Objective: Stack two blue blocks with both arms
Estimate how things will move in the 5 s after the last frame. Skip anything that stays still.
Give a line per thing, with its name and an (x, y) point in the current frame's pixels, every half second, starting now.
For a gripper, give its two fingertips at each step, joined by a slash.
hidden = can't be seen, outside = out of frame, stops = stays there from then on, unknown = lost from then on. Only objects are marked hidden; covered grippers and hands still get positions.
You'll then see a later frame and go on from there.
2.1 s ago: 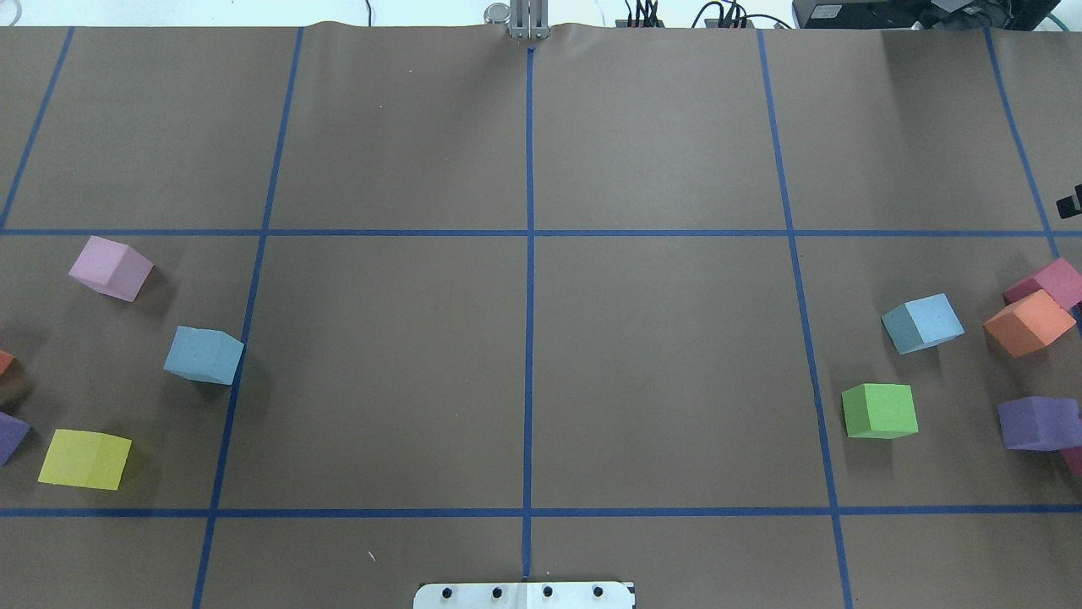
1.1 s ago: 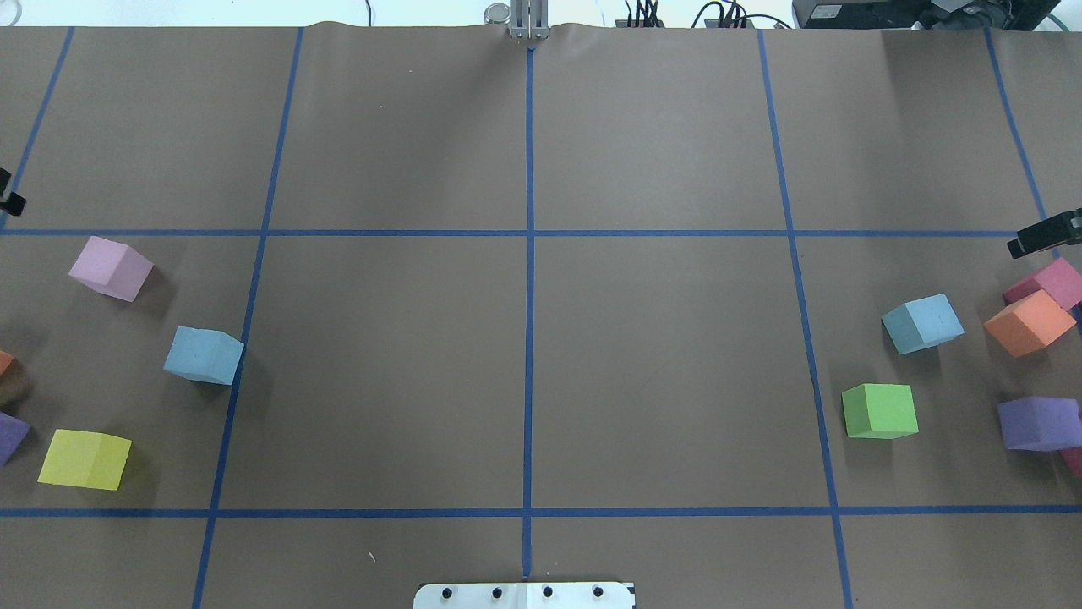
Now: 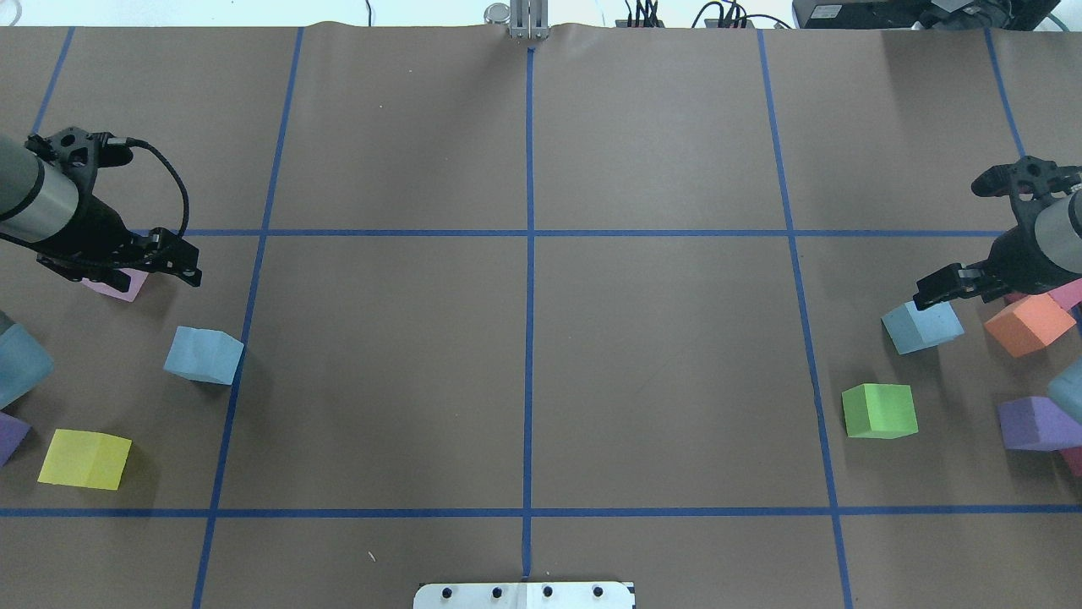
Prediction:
light blue block: (923, 323) (923, 323) (923, 323) (923, 323) (923, 323) (923, 323) (923, 323) (923, 323) (921, 323) (915, 324) (893, 316)
robot's left gripper: (127, 284)/(193, 280) (146, 293)/(212, 288) (155, 304)/(220, 301) (154, 312)/(217, 313) (150, 314)/(214, 316) (149, 314)/(214, 317) (145, 318)/(209, 321) (145, 329)/(208, 332) (159, 342)/(222, 345) (166, 352)/(226, 355) (180, 357)/(222, 358)
robot's right gripper: (920, 302)/(982, 295) (913, 311)/(975, 302) (915, 322)/(977, 310) (919, 326)/(977, 313) (909, 324)/(967, 312) (902, 327)/(960, 315) (897, 331)/(952, 318) (898, 331)/(947, 319) (900, 331)/(940, 321) (898, 335)/(933, 326) (880, 326)/(915, 317)

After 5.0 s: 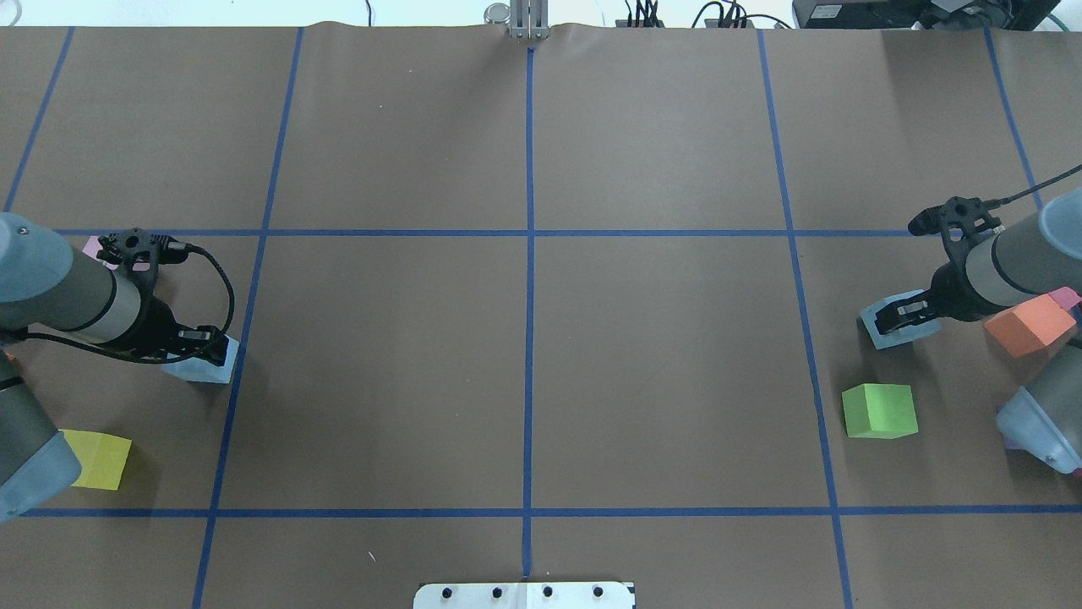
light blue block: (201, 355) (214, 330) (227, 305) (254, 273) (274, 260) (283, 255) (310, 245) (338, 236) (379, 237) (430, 245) (482, 253)
light blue block: (899, 318) (828, 299) (756, 280) (667, 264) (589, 269) (538, 280) (533, 285) stops
robot's left gripper: (178, 357)/(222, 359) (192, 351)/(229, 352) (203, 324)/(241, 325) (233, 273)/(274, 271) (252, 258)/(295, 256) (264, 253)/(307, 250) (294, 241)/(337, 236) (317, 235)/(360, 229) (343, 227)/(386, 221) (393, 228)/(435, 222) (463, 253)/(503, 247)
robot's right gripper: (882, 327)/(917, 318) (856, 298)/(893, 291) (765, 270)/(804, 264) (648, 266)/(687, 262) (567, 268)/(606, 267) (520, 282)/(560, 282) (511, 289)/(552, 289) (504, 291)/(561, 291) (512, 262)/(574, 264) (588, 219)/(650, 219) (627, 205)/(689, 204)

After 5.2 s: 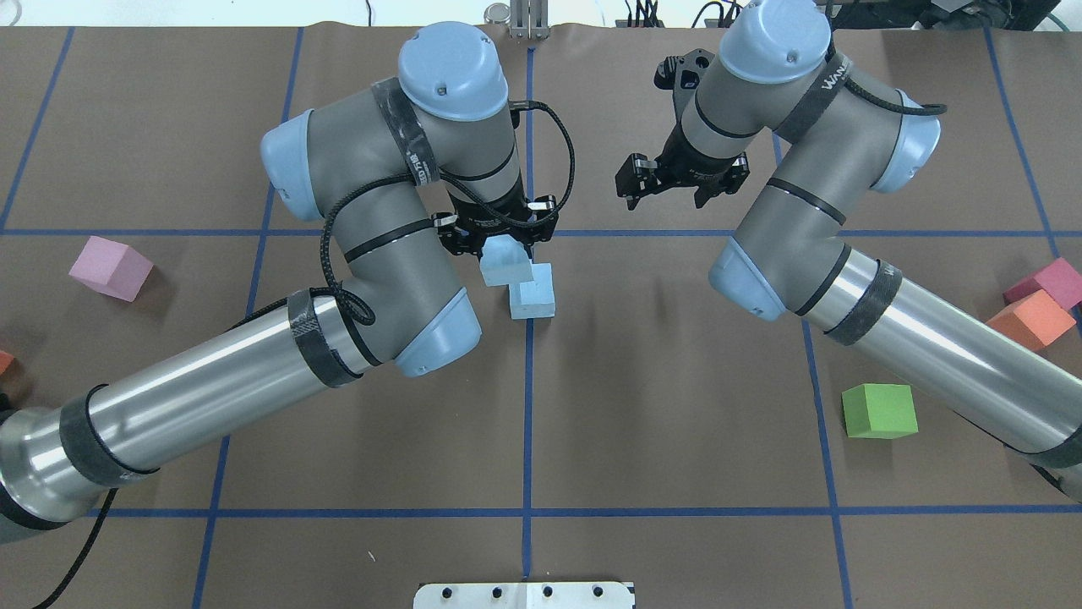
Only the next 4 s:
light blue block: (506, 257) (518, 263) (526, 266) stops
robot's left gripper: (484, 258)/(523, 252) (500, 269)/(539, 264) (504, 266)/(544, 261) (484, 255)/(550, 247) (422, 223)/(491, 222) (220, 124)/(291, 141) outside/(34, 116) outside outside
robot's right gripper: (633, 204)/(695, 202) (637, 205)/(699, 202) (638, 206)/(700, 203) (660, 186)/(722, 186) (791, 120)/(854, 124) (903, 116)/(970, 113) (1055, 164)/outside outside outside

